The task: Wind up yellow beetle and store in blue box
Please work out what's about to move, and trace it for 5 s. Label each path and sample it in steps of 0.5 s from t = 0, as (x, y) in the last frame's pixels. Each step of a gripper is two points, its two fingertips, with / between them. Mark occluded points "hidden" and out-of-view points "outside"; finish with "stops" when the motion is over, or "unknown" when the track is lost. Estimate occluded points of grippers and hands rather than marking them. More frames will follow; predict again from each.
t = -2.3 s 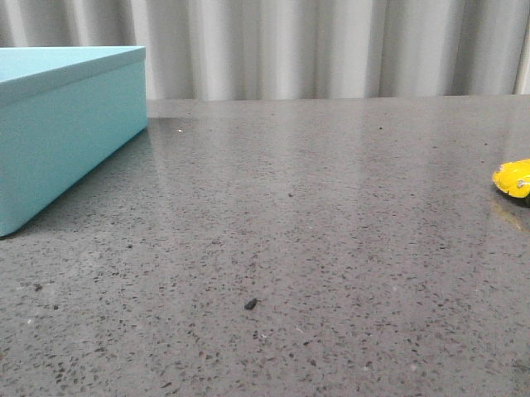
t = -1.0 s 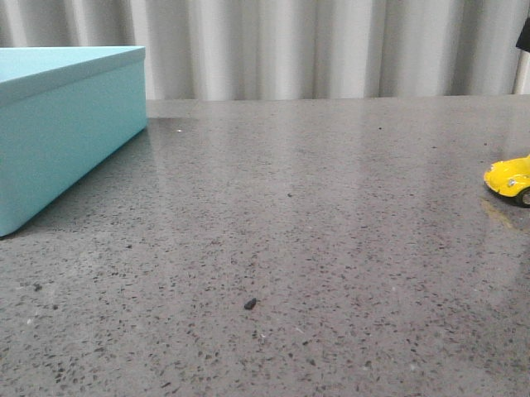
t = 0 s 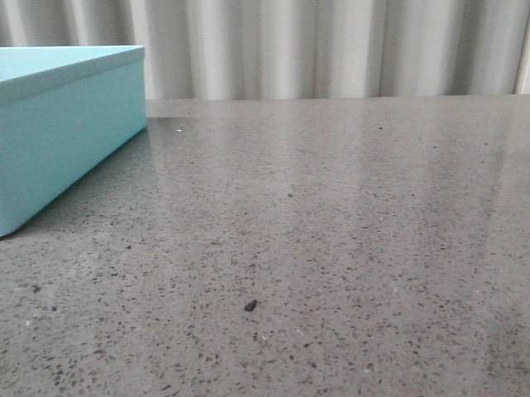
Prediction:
yellow toy beetle car: hidden hidden (236, 171) (196, 171) (157, 171) (152, 159) (170, 138) (181, 125) hidden hidden hidden
robot's left gripper: outside outside (89, 1)/(114, 3) (170, 88)/(186, 114) (170, 160)/(171, 193) (164, 178)/(163, 213) (176, 195)/(177, 215) (226, 41)/(233, 54) (72, 60)/(88, 64) outside/(9, 182) (26, 105)/(53, 100)

